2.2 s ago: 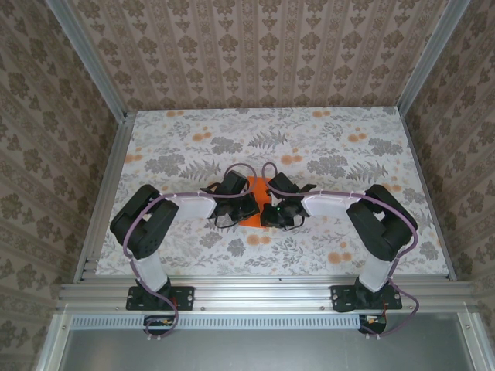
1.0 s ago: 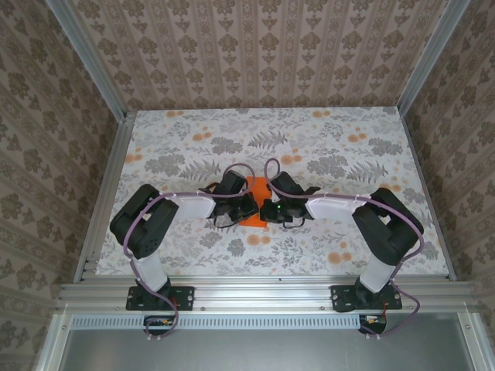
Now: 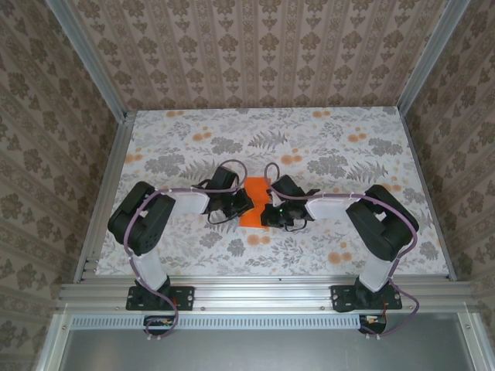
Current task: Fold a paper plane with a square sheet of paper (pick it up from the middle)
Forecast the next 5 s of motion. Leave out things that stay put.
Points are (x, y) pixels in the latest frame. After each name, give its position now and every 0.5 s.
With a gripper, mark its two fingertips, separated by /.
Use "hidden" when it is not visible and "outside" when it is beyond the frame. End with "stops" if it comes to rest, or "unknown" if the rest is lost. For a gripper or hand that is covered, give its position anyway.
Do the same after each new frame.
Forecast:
robot's left gripper: (250, 208)/(251, 207) (242, 202)/(243, 201) (239, 190)/(242, 189) (253, 205)/(254, 205) (253, 206)/(253, 206) (253, 206)/(253, 206) (252, 206)/(253, 206) (248, 195)/(256, 191) (242, 209)/(250, 204) (246, 211)/(253, 206) (251, 208)/(257, 204)
robot's right gripper: (263, 224)/(264, 224) (266, 227)/(267, 227) (267, 228)/(268, 228) (267, 227)/(268, 228) (259, 212)/(260, 212) (259, 221)/(259, 221) (272, 232)/(273, 232) (265, 203)/(267, 203) stops

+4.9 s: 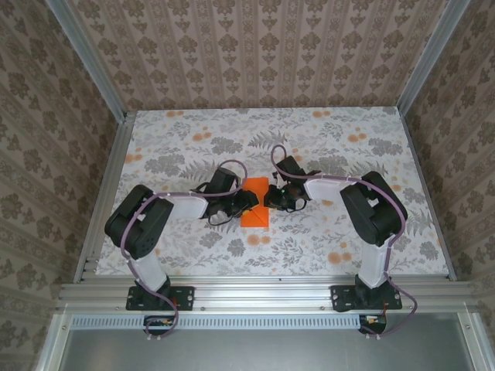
orange sheet of paper: (255, 202) (255, 200) (238, 193) (210, 188) (225, 195) (249, 197) (251, 200) (250, 199) (251, 201) (254, 209) (256, 211)
robot's left gripper: (251, 208)/(257, 203) (255, 203)/(255, 203) (236, 188)/(236, 188) (221, 188)/(221, 188) (241, 199)/(246, 201) (252, 202)/(262, 205) (237, 178)/(257, 174) (213, 208)/(231, 199) (216, 204)/(233, 195) (240, 204)/(246, 201) (246, 205)/(250, 203)
robot's right gripper: (265, 206)/(268, 206) (265, 203)/(269, 205) (281, 178)/(298, 184) (293, 182)/(313, 190) (298, 182)/(318, 191) (300, 183)/(320, 192) (280, 190)/(298, 198) (254, 211)/(267, 218) (255, 217)/(255, 217) (267, 225)/(267, 225) (266, 223)/(270, 225)

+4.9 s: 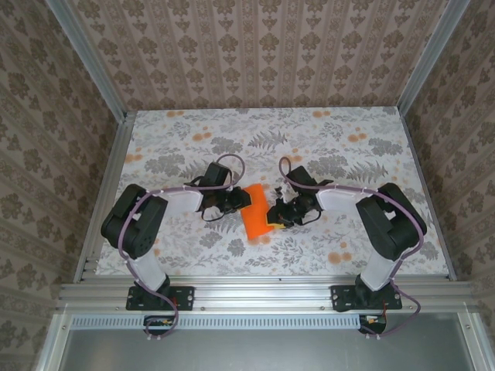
robot's right gripper: (267, 224)/(270, 225) (270, 227)/(274, 230) (269, 224)/(270, 225) (269, 227)/(269, 227) (273, 230)/(273, 230) (263, 220)/(263, 220) (251, 219)/(251, 219) stops

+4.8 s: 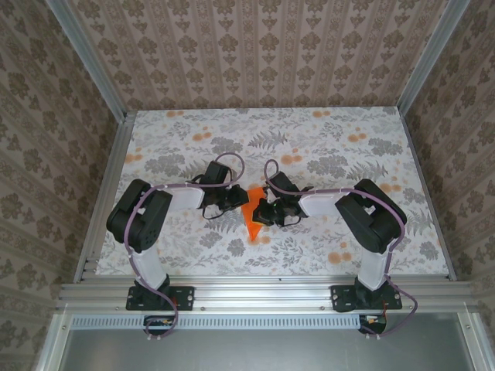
robot's left gripper: (244, 203)/(247, 201) (245, 203)/(248, 201) (245, 202)/(248, 201) (245, 197)/(247, 195) (244, 210)/(245, 210) (247, 218)/(247, 218) stops
robot's right gripper: (253, 221)/(253, 221) (252, 221)/(253, 221) (247, 218)/(253, 221) (251, 220)/(252, 221) (252, 221)/(252, 221) (252, 221)/(252, 221) (252, 220)/(252, 220) (252, 222)/(252, 222) (255, 234)/(256, 234) stops

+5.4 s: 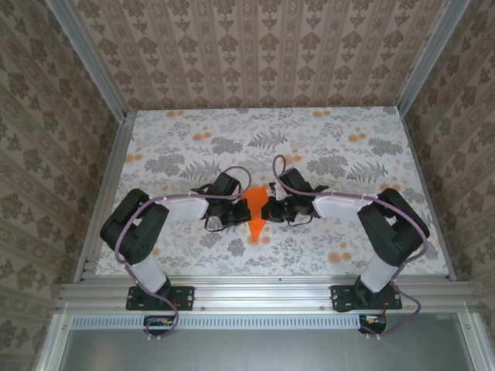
robot's left gripper: (248, 220)/(248, 220) (248, 220)/(249, 219) (249, 219)/(252, 217) (252, 231)/(253, 231) (251, 230)/(251, 230) (249, 231)/(250, 231) (249, 231)/(249, 231) (249, 231)/(249, 231) (248, 228)/(251, 227) (250, 213)/(258, 211) (250, 211)/(254, 210)
robot's right gripper: (261, 218)/(261, 218) (261, 223)/(261, 223) (261, 221)/(261, 221) (261, 219)/(261, 219) (264, 214)/(264, 214) (273, 195)/(273, 195) (257, 215)/(257, 215) (264, 215)/(264, 215) (281, 196)/(283, 197) (285, 201)/(298, 208) (273, 207)/(282, 213)

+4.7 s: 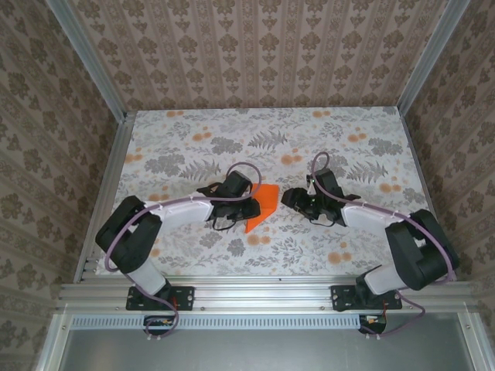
orange sheet of paper: (261, 204) (261, 205) (261, 205) (265, 205) (277, 206) (280, 207) (282, 206) (283, 206) (282, 206) (280, 204) (278, 204)
robot's left gripper: (250, 213)/(256, 211) (250, 213)/(253, 212) (251, 212)/(254, 211) (251, 213)/(257, 212) (256, 214)/(268, 217) (265, 214)/(275, 220) (269, 217)/(274, 221) (271, 217)/(273, 219) (270, 221)/(271, 221) (267, 218)/(267, 218) (266, 217)/(266, 217)
robot's right gripper: (282, 201)/(294, 208) (270, 210)/(277, 215) (265, 211)/(269, 214) (268, 214)/(268, 214) (279, 213)/(279, 213) (282, 213)/(282, 213) (283, 211)/(283, 211) (282, 205)/(286, 211) (285, 202)/(292, 208) (281, 205)/(286, 208) (277, 207)/(283, 211)

